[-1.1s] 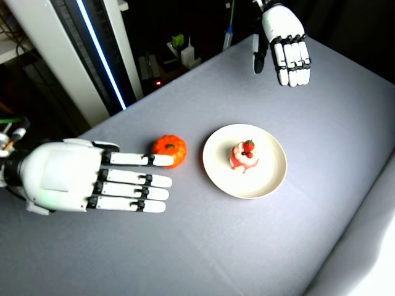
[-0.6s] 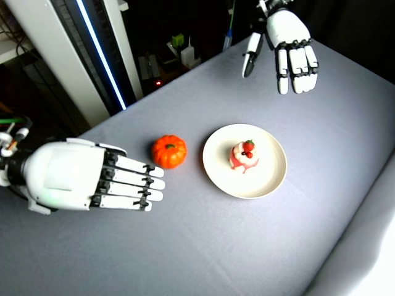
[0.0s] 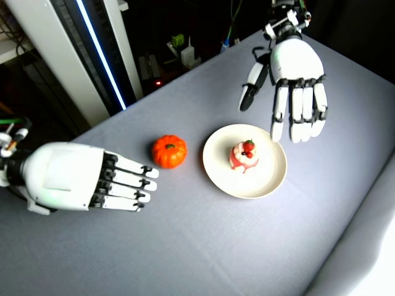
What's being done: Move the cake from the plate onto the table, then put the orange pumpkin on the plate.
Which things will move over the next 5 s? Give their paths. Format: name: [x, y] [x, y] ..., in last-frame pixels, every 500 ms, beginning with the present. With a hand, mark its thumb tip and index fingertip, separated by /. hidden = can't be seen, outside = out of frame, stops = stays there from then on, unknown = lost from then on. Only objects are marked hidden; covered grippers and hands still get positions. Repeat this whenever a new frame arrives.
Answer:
pink strawberry cake: [244, 157] [245, 157] [246, 158] [255, 135] [265, 106] [267, 91] [265, 93] [264, 96] stops
left robot hand: [122, 162]/[158, 174] [121, 161]/[154, 169] [121, 161]/[151, 164] [120, 161]/[150, 163] [120, 161]/[150, 164] [123, 161]/[153, 166] [130, 154]/[163, 156] [140, 143]/[177, 140] [157, 140]/[190, 131] [163, 140]/[188, 136] [172, 136]/[202, 127]
right robot hand: [242, 110]/[275, 141] [238, 127]/[263, 157] [235, 145]/[251, 174] [243, 130]/[257, 154] [255, 106]/[267, 125] [257, 92]/[269, 108] [250, 88]/[272, 103] [241, 80]/[278, 99] [239, 71]/[288, 79] [242, 69]/[295, 71] [243, 69]/[293, 72]

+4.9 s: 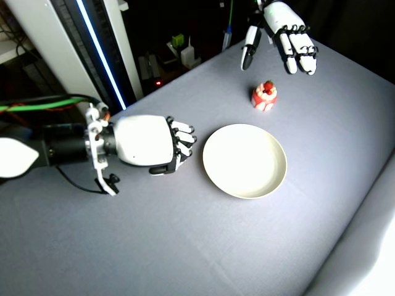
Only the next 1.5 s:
small orange pumpkin: hidden [211, 142] [232, 157] [240, 170]
left robot hand: [164, 138]/[192, 131] [208, 128]/[241, 111] [230, 142]/[264, 129] [239, 136]/[277, 120]

